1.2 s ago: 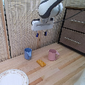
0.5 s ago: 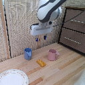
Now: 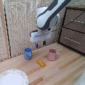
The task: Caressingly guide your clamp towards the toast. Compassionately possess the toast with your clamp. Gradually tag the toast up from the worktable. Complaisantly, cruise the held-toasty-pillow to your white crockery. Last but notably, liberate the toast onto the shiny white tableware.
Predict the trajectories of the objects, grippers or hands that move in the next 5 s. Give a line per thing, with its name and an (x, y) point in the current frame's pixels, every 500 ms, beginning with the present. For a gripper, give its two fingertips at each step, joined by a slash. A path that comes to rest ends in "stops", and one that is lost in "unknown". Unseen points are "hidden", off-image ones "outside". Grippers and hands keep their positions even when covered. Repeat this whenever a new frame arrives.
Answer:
golden toy bread loaf: (41, 63) (41, 63) (41, 63) (41, 63) (41, 63) (41, 62) (39, 54) (33, 52) (25, 56) (16, 67) (11, 77)
gripper: (45, 44)/(38, 46) (45, 50)/(38, 52) (45, 55)/(39, 58) (46, 60)/(39, 63) (46, 62)/(39, 65) (44, 62)/(40, 64) (42, 54)/(38, 56) (37, 50)/(32, 52) (28, 54)/(23, 57) (19, 65)/(12, 68) (12, 79)/(4, 84)

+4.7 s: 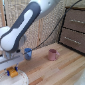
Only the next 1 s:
golden toy bread loaf: (12, 72) (11, 81) (10, 81)
gripper: (15, 71)/(7, 75) (12, 83)/outside (11, 83)/outside

